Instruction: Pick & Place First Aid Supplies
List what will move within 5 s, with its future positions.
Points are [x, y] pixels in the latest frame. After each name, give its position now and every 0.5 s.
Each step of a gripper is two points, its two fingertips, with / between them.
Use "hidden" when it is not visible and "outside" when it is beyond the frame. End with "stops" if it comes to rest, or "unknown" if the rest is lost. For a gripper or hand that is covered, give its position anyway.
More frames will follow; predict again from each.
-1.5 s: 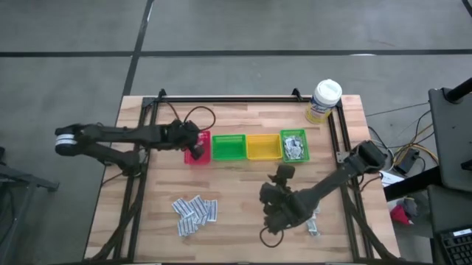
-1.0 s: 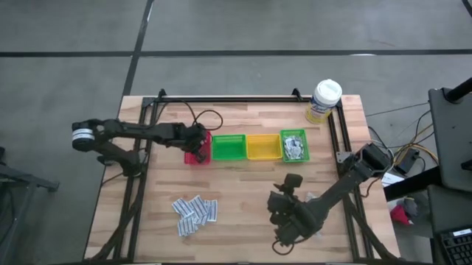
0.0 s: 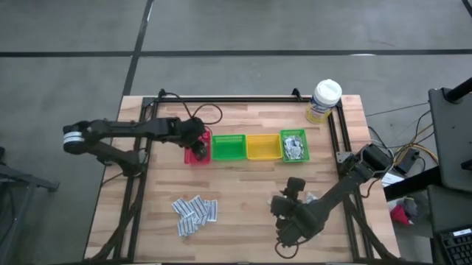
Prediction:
robot's left gripper: [201, 142]/[205, 146] [215, 150]/[216, 156] [211, 162]/[210, 168] [202, 163]/[202, 169] stops
robot's right gripper: [279, 198]/[281, 191] [279, 197]/[279, 190] [272, 202]/[272, 196] stops

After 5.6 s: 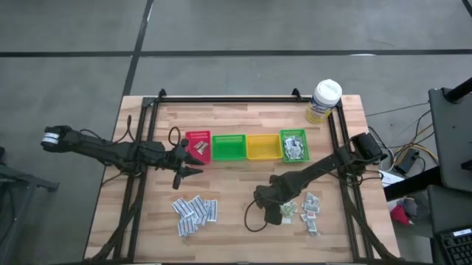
small ointment packet: hidden hidden hidden hidden hidden [214, 169] [212, 163] stops
robot's left gripper: [203, 163]/[202, 169] [203, 163]/[203, 170] [204, 164]/[203, 170] [204, 164]/[203, 170] [205, 163]/[204, 170] [209, 164]/[208, 170] [215, 163]/[214, 169] [215, 159]/[215, 165] [215, 154]/[215, 160] [215, 157]/[215, 157] [215, 158]/[215, 158]
robot's right gripper: [268, 209]/[269, 202] [266, 210]/[267, 203] [265, 206]/[265, 205] [261, 206]/[261, 206] [234, 198]/[234, 198] [215, 169]/[215, 169] [212, 160]/[212, 160] stops

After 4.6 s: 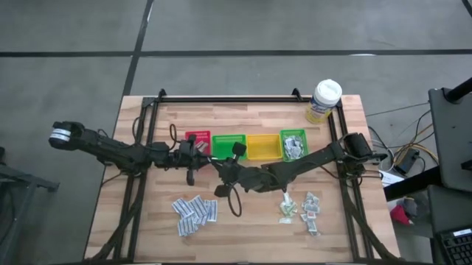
small ointment packet: [211, 159] [214, 159] [214, 157] [212, 149] [208, 147] [204, 148] [200, 150] [199, 151] hidden [198, 151] [198, 151]
robot's left gripper: [215, 157]/[215, 157] [215, 158]/[215, 158] [215, 158]/[215, 158] [213, 150]/[213, 150] [205, 140]/[205, 140] [196, 139]/[196, 139] [197, 144]/[197, 144] [198, 147]/[198, 147] [197, 146]/[200, 148] [202, 136]/[205, 139] [202, 141]/[203, 146]
robot's right gripper: [210, 160]/[210, 160] [212, 161]/[212, 160] [211, 163]/[214, 155] [214, 158]/[218, 148] [241, 170]/[245, 161] [251, 191]/[253, 180] [253, 197]/[255, 186] [253, 197]/[255, 186] [253, 197]/[255, 186] [266, 201]/[267, 191] [279, 194]/[284, 186]

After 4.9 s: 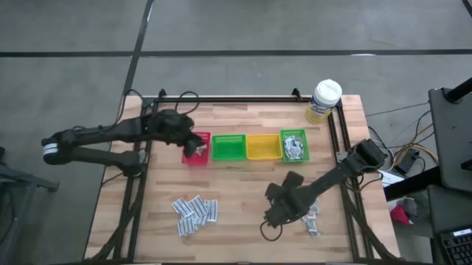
robot's left gripper: [201, 137]/[203, 141] [202, 150]/[202, 156] [201, 157]/[199, 163] stops
robot's right gripper: [278, 197]/[282, 188] [285, 194]/[290, 186] [291, 195]/[296, 187] [290, 197]/[295, 189] [287, 198]/[293, 190] [286, 198]/[291, 191] [288, 195]/[291, 190] [288, 194]/[289, 193] [291, 192]/[291, 192] [289, 189]/[289, 189] [287, 188]/[288, 186]

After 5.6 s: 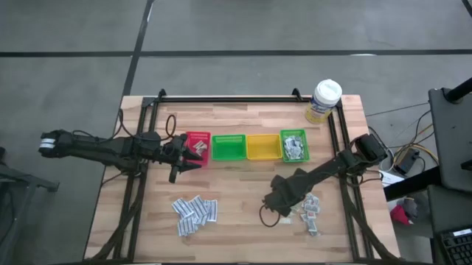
robot's right gripper: [289, 195]/[293, 191] [287, 194]/[291, 189] [287, 193]/[290, 189] [287, 191]/[290, 187] [288, 192]/[292, 188] [290, 191]/[292, 188] [292, 191]/[294, 189] [293, 189]/[293, 189] [290, 186]/[290, 186] [298, 187]/[298, 187] [301, 191]/[303, 189]

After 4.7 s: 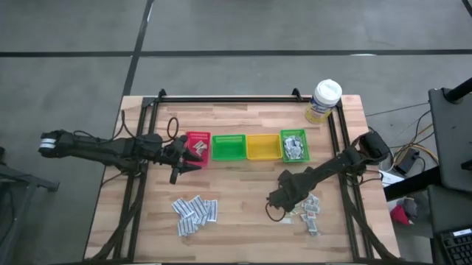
small ointment packet: hidden hidden hidden hidden hidden hidden hidden hidden [245, 168] [228, 167] [222, 167]
robot's left gripper: [201, 159]/[200, 165] [201, 159]/[200, 165] [201, 159]/[200, 165] [201, 158]/[200, 164] [201, 158]/[200, 164] [201, 158]/[200, 164] [201, 158]/[200, 164] [201, 158]/[200, 164] [204, 158]/[203, 165] [210, 163]/[208, 170] [216, 164]/[214, 171]
robot's right gripper: [298, 190]/[300, 189] [298, 192]/[301, 190] [297, 191]/[301, 189] [297, 193]/[301, 191] [299, 191]/[301, 191] [301, 189]/[301, 189] [299, 185]/[299, 185] [277, 177]/[277, 177] [247, 170]/[247, 170] [231, 169]/[231, 169] [225, 168]/[225, 168]

